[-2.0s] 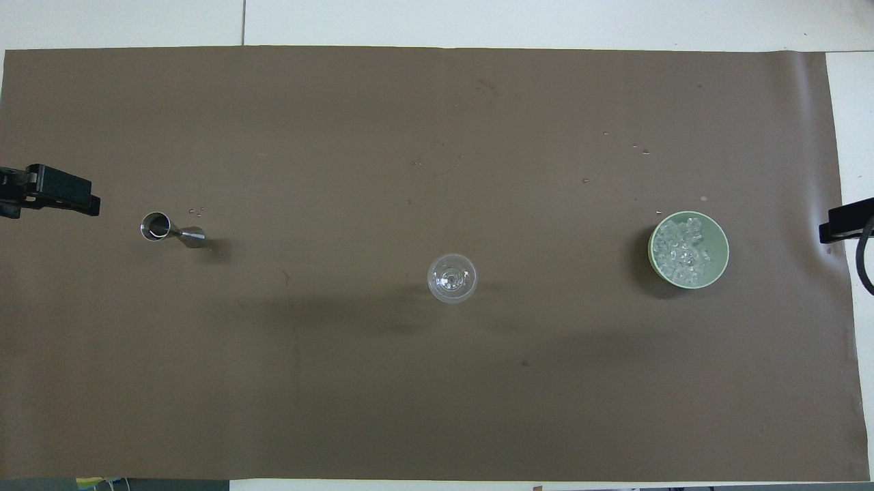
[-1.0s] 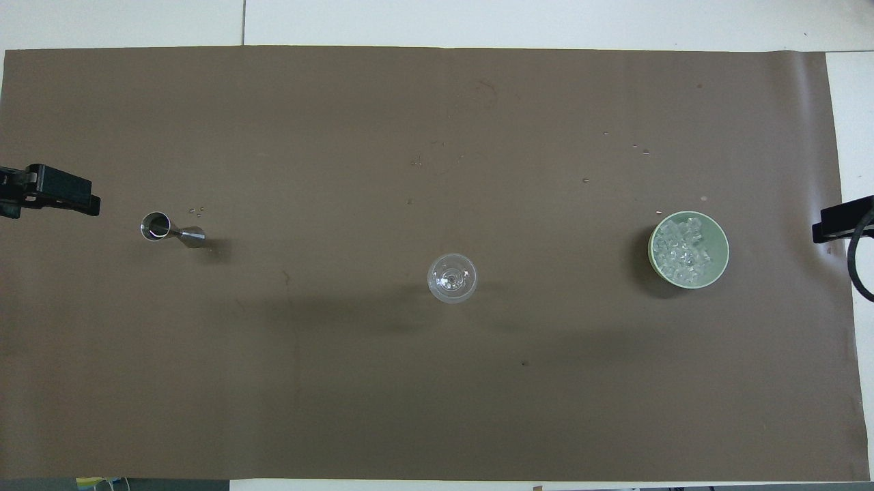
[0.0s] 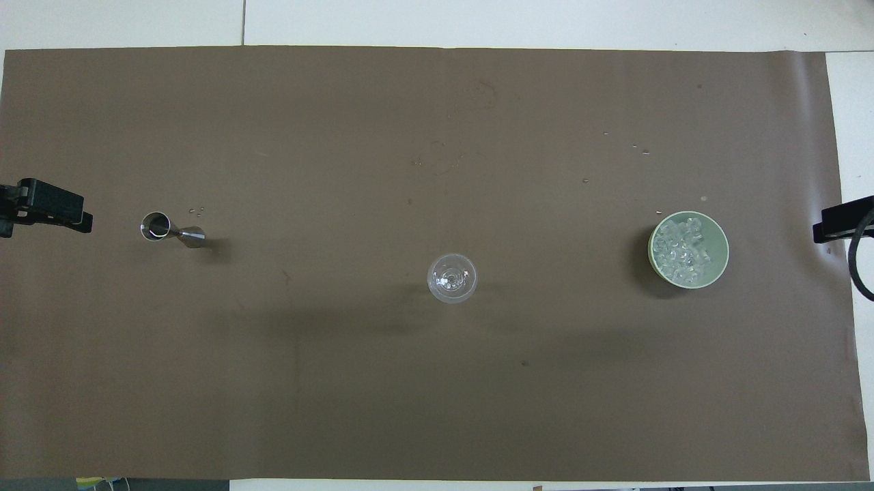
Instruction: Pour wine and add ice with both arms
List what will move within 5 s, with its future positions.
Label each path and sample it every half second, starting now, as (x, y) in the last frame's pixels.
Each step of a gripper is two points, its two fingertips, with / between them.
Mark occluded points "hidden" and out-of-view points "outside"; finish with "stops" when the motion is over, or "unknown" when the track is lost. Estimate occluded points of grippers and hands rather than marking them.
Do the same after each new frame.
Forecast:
robot's left gripper: (83, 224)/(8, 229) (102, 227)/(35, 243) (128, 186)/(94, 237) (111, 161)/(105, 215) (131, 163)/(137, 210) (153, 198)/(160, 244) (173, 203)/(180, 250) (175, 207)/(184, 251) (179, 210)/(186, 243) (179, 223)/(181, 234) (174, 221)/(176, 234)

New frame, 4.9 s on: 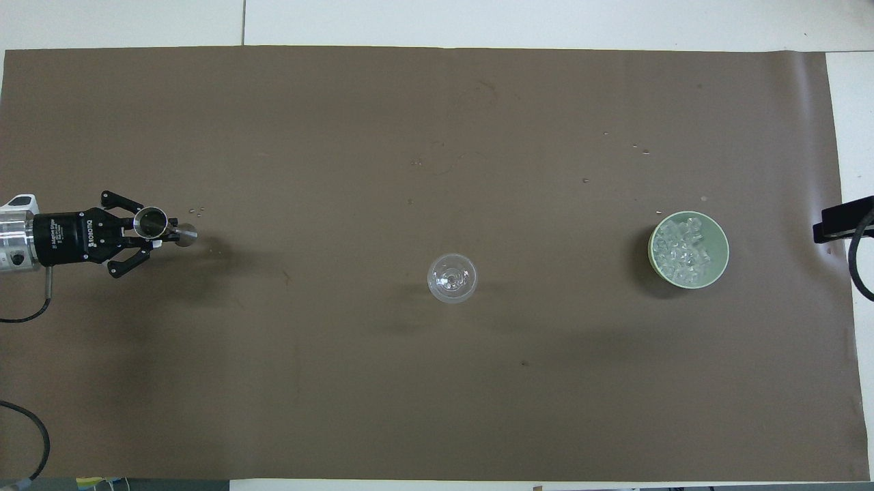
steel jigger: (162, 228) (222, 228) (311, 240) (395, 258) (419, 270) (423, 266) (424, 268) (428, 273) stops
robot's left gripper: (174, 222)/(176, 234) (236, 224)/(235, 238) (325, 238)/(323, 253) (391, 253)/(390, 267) (405, 263)/(403, 277) (398, 253)/(397, 267) stops
robot's right gripper: outside/(819, 232) outside/(819, 232) outside/(819, 232) outside/(819, 232) outside/(819, 232) outside/(819, 232) outside/(819, 232) outside/(819, 232) outside/(819, 232) outside/(820, 232) outside/(801, 222)

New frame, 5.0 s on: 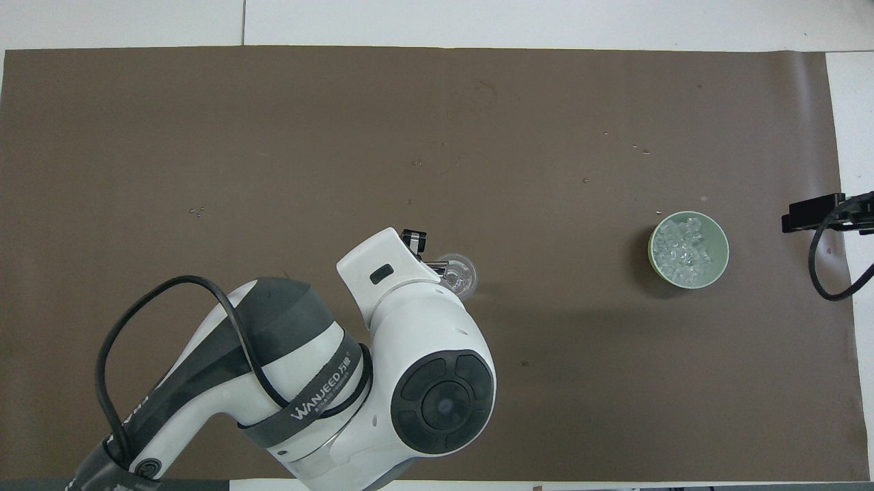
steel jigger: (430, 271) (397, 251) (312, 217) (214, 215) (177, 221) (162, 207) (161, 213) (163, 219) stops
robot's left gripper: (399, 257)/(397, 271) (380, 244)/(380, 259) (292, 206)/(292, 221) (211, 209)/(212, 223) (188, 215)/(189, 227) (172, 201)/(174, 213) (169, 209)/(172, 220) (169, 205)/(176, 233) (133, 205)/(138, 253) (60, 191)/(53, 243) (47, 170)/(25, 227)
robot's right gripper: (869, 223)/(794, 222) (784, 236)/(725, 234) (729, 242)/(684, 239) (704, 239)/(668, 237) (699, 244)/(669, 241) (695, 253)/(667, 250) (694, 253)/(667, 251) (694, 255)/(668, 253) (695, 257)/(670, 254) stops

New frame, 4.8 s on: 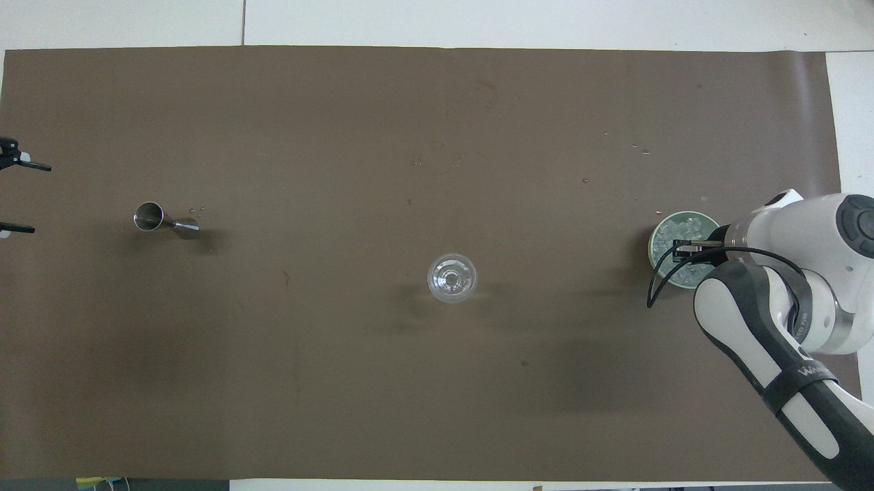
robot's left gripper: (43, 170)/(28, 226) (65, 166)/(24, 216) (107, 189)/(43, 208) (117, 199)/(49, 207) (111, 214)/(43, 218) (100, 219)/(29, 222) stops
robot's right gripper: (690, 256)/(676, 255) (682, 233)/(667, 230) (551, 220)/(534, 214) (456, 275)/(438, 271) (466, 289)/(448, 284) (461, 279)/(444, 275) (468, 279)/(437, 269) (583, 256)/(523, 235) (754, 252)/(681, 235) (801, 241)/(730, 235) (844, 218)/(760, 218)

